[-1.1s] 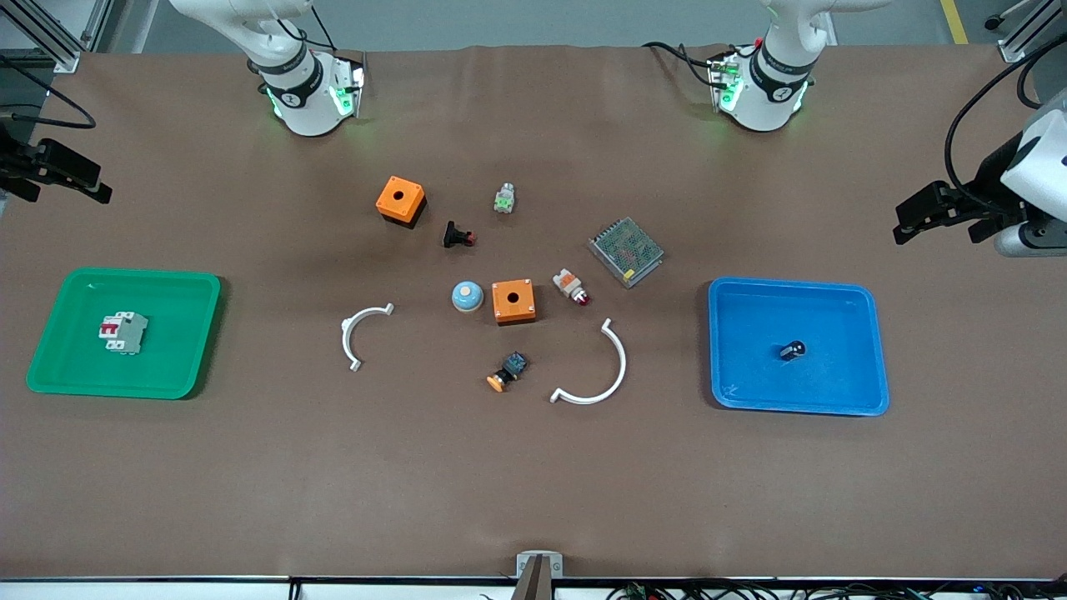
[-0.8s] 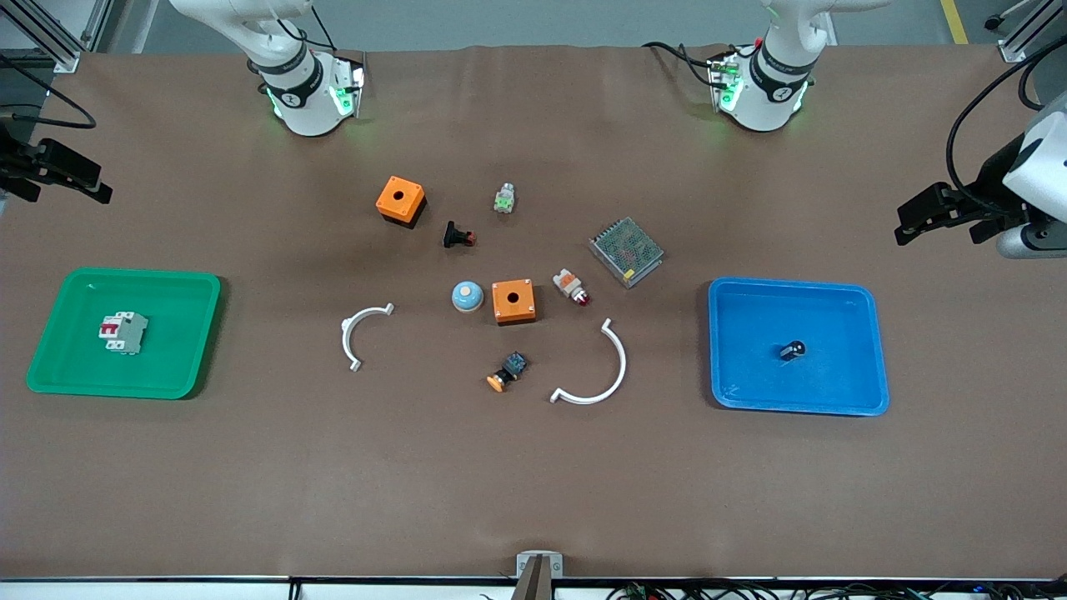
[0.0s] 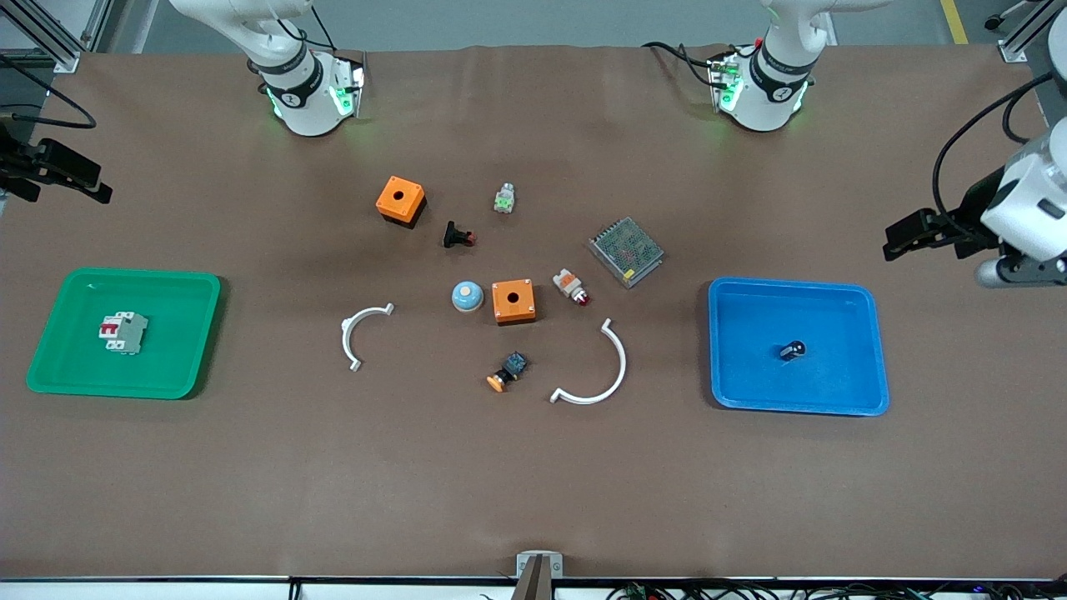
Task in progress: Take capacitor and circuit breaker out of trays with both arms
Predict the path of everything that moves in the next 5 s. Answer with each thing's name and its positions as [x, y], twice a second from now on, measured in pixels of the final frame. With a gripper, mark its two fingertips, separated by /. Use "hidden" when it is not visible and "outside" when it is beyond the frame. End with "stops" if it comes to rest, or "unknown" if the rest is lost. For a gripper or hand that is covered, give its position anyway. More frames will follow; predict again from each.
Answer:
white and red circuit breaker: [123, 332] [123, 332] [123, 332] [123, 332] [123, 332] [123, 332] [123, 332] [119, 334] [151, 334] [303, 340] [385, 348]
small black capacitor: [792, 350] [792, 350] [792, 350] [792, 350] [792, 350] [792, 350] [791, 350] [789, 350] [788, 349] [784, 332] [672, 322]
robot's left gripper: [888, 255]/[954, 253] [849, 307]/[904, 304] [806, 353]/[853, 348] [788, 359]/[833, 356] [775, 355]/[819, 353] [773, 350]/[817, 349] [771, 348]/[813, 347] [778, 349]/[801, 348] [782, 350]/[798, 350] [780, 333]/[797, 332] [672, 327]/[690, 324]
robot's right gripper: [41, 195]/[107, 197] [35, 199]/[102, 201] [35, 287]/[95, 294] [49, 324]/[102, 325] [67, 325]/[115, 323] [88, 332]/[132, 329] [107, 334]/[143, 331] [116, 337]/[133, 335] [139, 338]/[159, 336] [294, 341]/[315, 343] [380, 347]/[399, 351]

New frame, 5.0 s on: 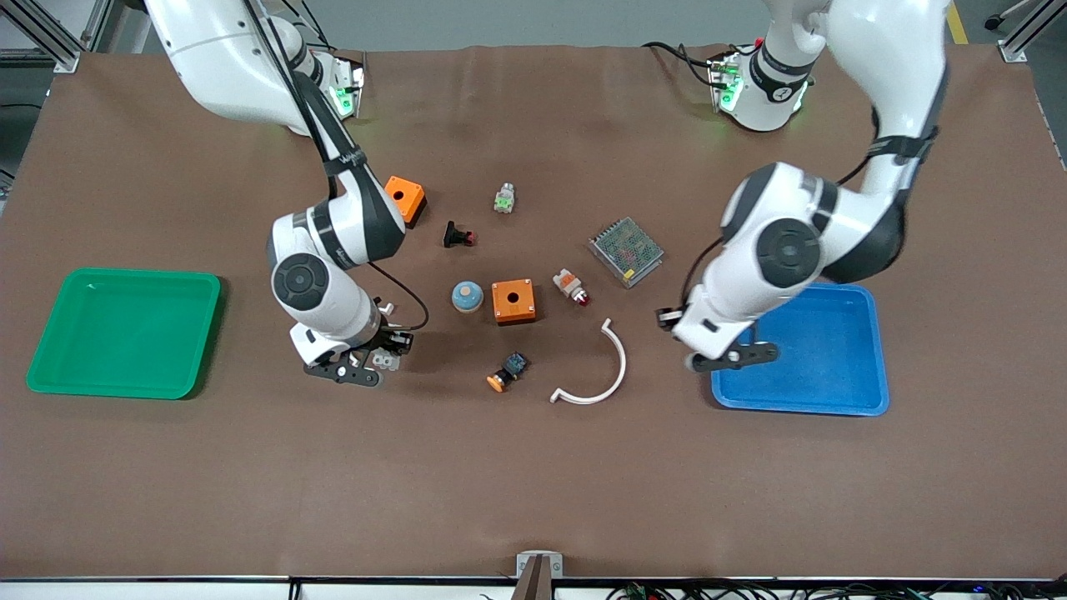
white and red circuit breaker: [385, 348] [399, 347] [413, 345] stops
small black capacitor: [672, 322] hidden hidden hidden hidden hidden [592, 352] stops
robot's left gripper: [675, 327]/[693, 324] [595, 343]/[611, 339] [576, 350]/[591, 346] [578, 351]/[594, 347] [581, 350]/[596, 346] [579, 355]/[603, 349] [635, 339]/[687, 327] [778, 289]/[837, 283] [877, 255]/[939, 250] [896, 236]/[961, 234] [898, 237]/[964, 234]
robot's right gripper: [380, 347]/[398, 351] [398, 347]/[416, 350] [397, 345]/[429, 350] [341, 342]/[390, 344] [191, 316]/[248, 316] [83, 285]/[143, 286] [80, 284]/[140, 284] [95, 285]/[155, 283] [72, 284]/[136, 282] [60, 254]/[125, 252] [36, 227]/[104, 224]

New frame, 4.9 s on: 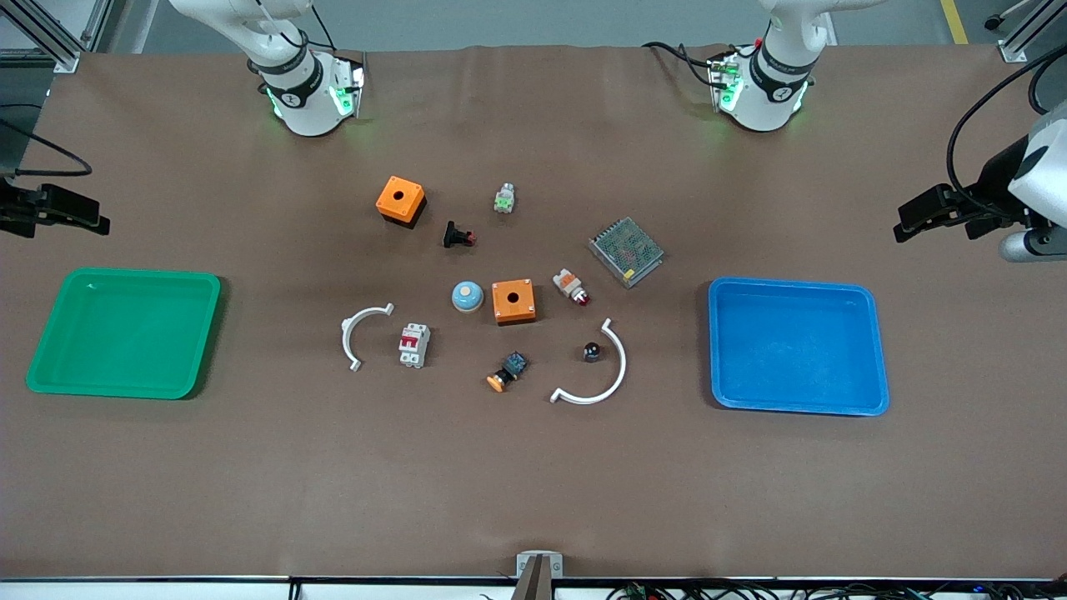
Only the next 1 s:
robot's right gripper: [36, 230]/[105, 228] [42, 210]/[110, 207] [39, 206]/[106, 203]

